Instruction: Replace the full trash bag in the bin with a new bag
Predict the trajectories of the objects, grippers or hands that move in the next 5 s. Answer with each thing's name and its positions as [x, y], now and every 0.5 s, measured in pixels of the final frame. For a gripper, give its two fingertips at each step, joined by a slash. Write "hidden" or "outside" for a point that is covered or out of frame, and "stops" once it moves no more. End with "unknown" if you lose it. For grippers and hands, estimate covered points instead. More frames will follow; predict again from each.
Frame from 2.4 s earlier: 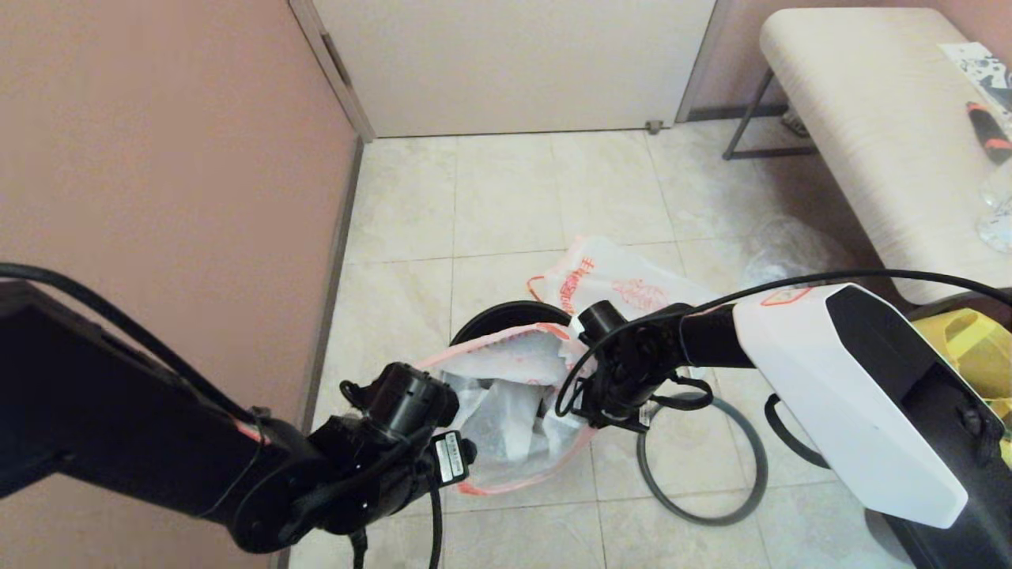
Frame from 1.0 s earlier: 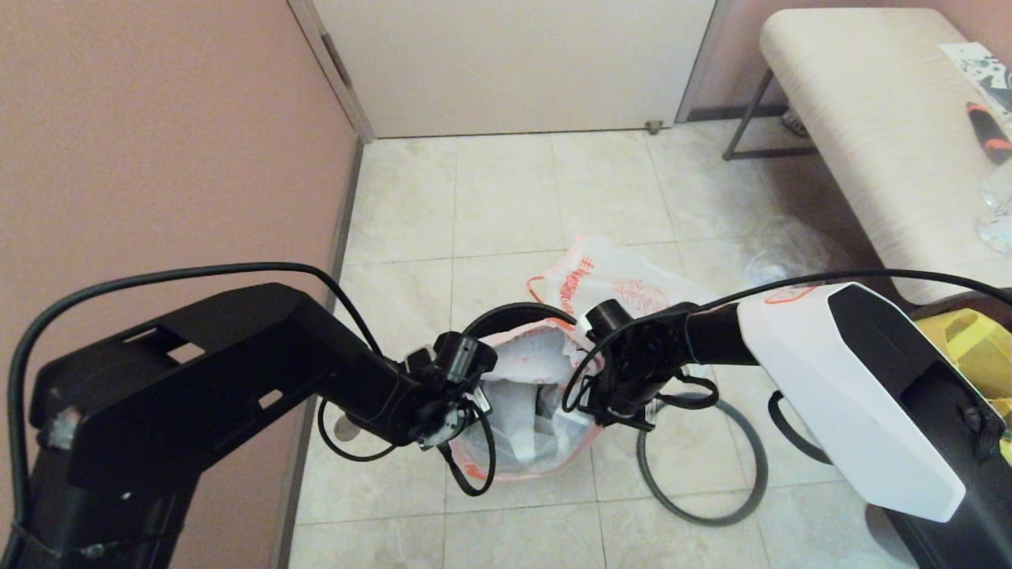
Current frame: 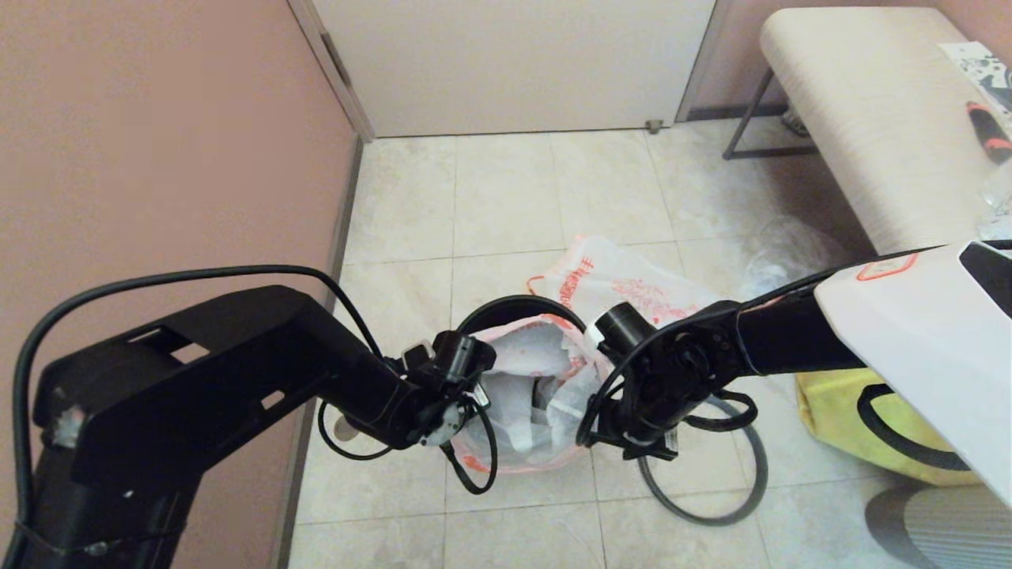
white trash bag with red print: [525, 397] [528, 406] [531, 415] [535, 424] [546, 433] [552, 437] [553, 438] [554, 438] [555, 439] [557, 440] [564, 444]
round black trash bin: [520, 376] [523, 389] [527, 402] [531, 415] [543, 431] [551, 437] [553, 438] [554, 438] [555, 438] [557, 439] [566, 447]
robot's left gripper: [453, 408]/[460, 405] [452, 413]/[458, 410] [448, 440]/[455, 437] [459, 454]/[466, 451] [465, 464]/[472, 462] [477, 450]/[484, 449] [477, 452]/[484, 451] [479, 452]/[486, 450] [485, 449]/[491, 448] [487, 454]/[494, 453] [491, 459]/[497, 457]
robot's right gripper: [591, 440]/[626, 449] [605, 407]/[606, 407] [604, 374]/[605, 375] [599, 356]/[600, 357] [587, 340]/[588, 340] [562, 342]/[563, 342] [551, 351]/[552, 351] [552, 379]/[553, 379] [542, 372]/[543, 372] [534, 347]/[535, 347] [525, 335]/[526, 335]

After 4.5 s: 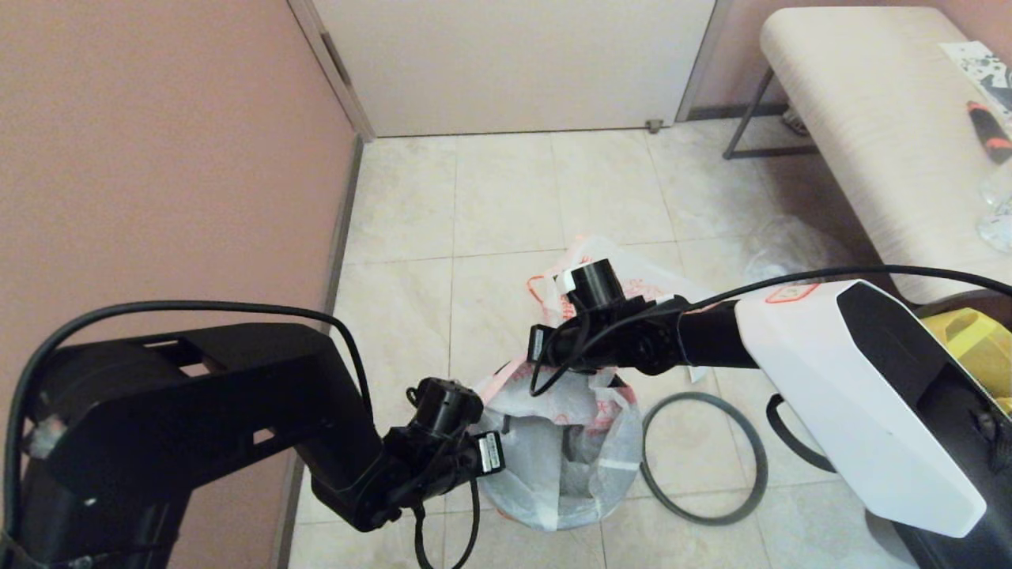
robot's left gripper: [487, 453]/[493, 452] [490, 460]/[497, 458] [487, 446]/[493, 445] [473, 445]/[479, 444] [473, 446]/[480, 445] [475, 439]/[482, 438] [473, 433]/[486, 432] [450, 430]/[494, 426] [432, 407]/[462, 403] [440, 407]/[441, 407] [409, 481]/[410, 480]
robot's right gripper: [535, 350]/[536, 350] [525, 335]/[526, 335] [540, 332]/[541, 333] [565, 336]/[566, 336] [575, 341]/[575, 341] [584, 365]/[585, 365] [594, 345]/[595, 346] [649, 362]/[651, 362] [665, 366]/[667, 366] [636, 389]/[638, 389] [556, 403]/[557, 403]

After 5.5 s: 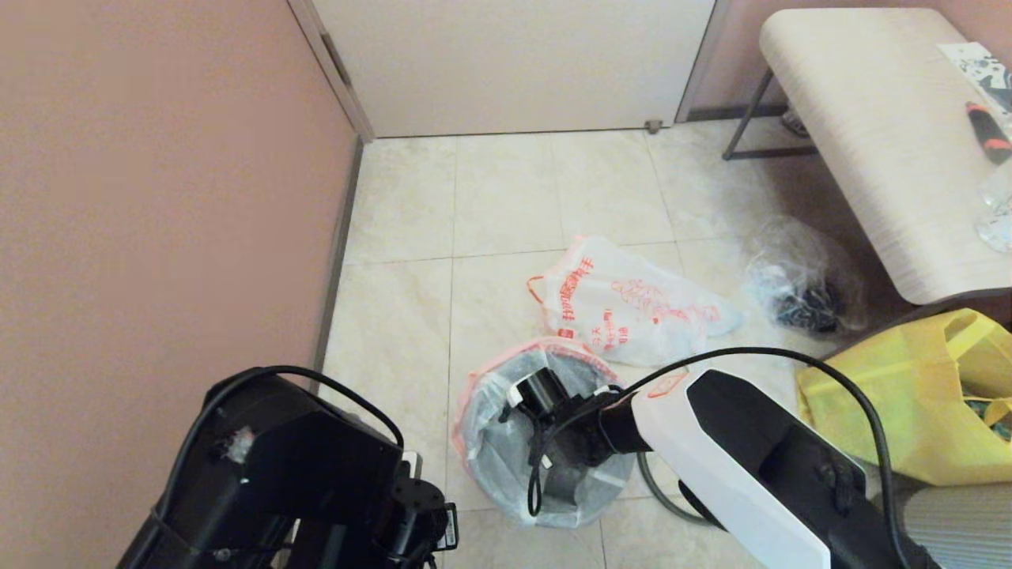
gray plastic retaining ring: [702, 458] [702, 458] [702, 458] [702, 458] [702, 458] [702, 458] [703, 458] [702, 472] [700, 449] [700, 412] [734, 300]
robot's left gripper: [428, 501]/[429, 501] [432, 491]/[434, 491] [430, 491]/[431, 491] [425, 480]/[426, 480] [416, 496]/[417, 496] [408, 516]/[409, 516] [408, 517]/[409, 517] [407, 517]/[408, 517] [407, 519]/[408, 519] [415, 529]/[416, 529] [415, 531]/[416, 531]
robot's right gripper: [564, 425]/[565, 424] [575, 430]/[576, 429] [545, 436]/[546, 435] [719, 426]/[721, 426] [746, 452]/[747, 452] [745, 459]/[762, 454] [738, 445]/[774, 434] [761, 453]/[762, 452] [763, 450]/[764, 450] [773, 390]/[775, 390] [833, 269]/[835, 268]

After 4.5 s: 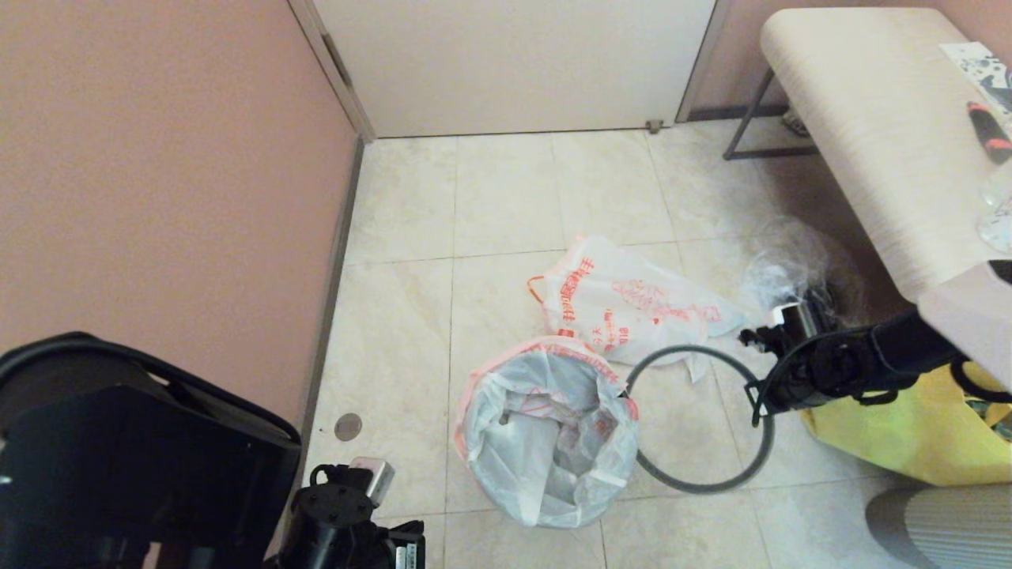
gray plastic retaining ring: [697, 419] [731, 308] [649, 344] [546, 414] [543, 432] [545, 436] [548, 438] stops
robot's right gripper: [773, 398]/[774, 397] [831, 275]/[833, 274] [731, 300]/[732, 300] [632, 383]/[634, 383] [626, 400]/[627, 400] [628, 397]/[629, 396] [642, 398]/[643, 398] [635, 400]/[636, 400] [643, 402]/[644, 402] [630, 403]/[632, 403] [621, 403]/[649, 394]

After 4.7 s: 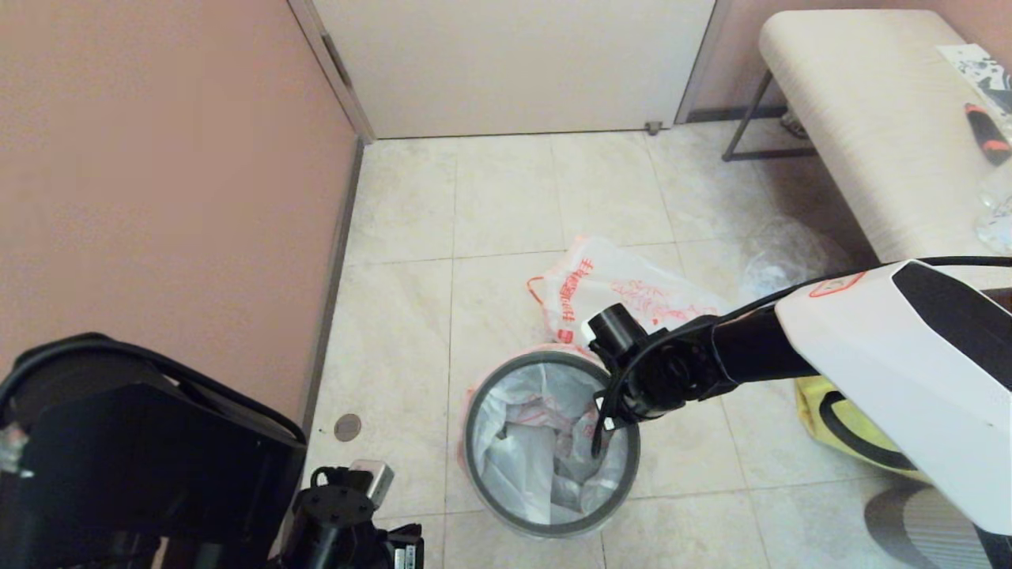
robot's left gripper: [413, 531]/[415, 531] [417, 520]/[418, 520] [460, 484]/[462, 484] [477, 457]/[478, 457] [468, 444]/[469, 444] [470, 323]/[471, 323] [263, 272]/[266, 272] outside/[1, 327] outside outside outside
robot's right gripper: [631, 403]/[636, 402] [617, 404]/[661, 390] [613, 425]/[624, 425] [619, 430]/[620, 430] [626, 427]/[627, 427] [691, 358]/[692, 358] [902, 407]/[904, 407] outside outside outside outside

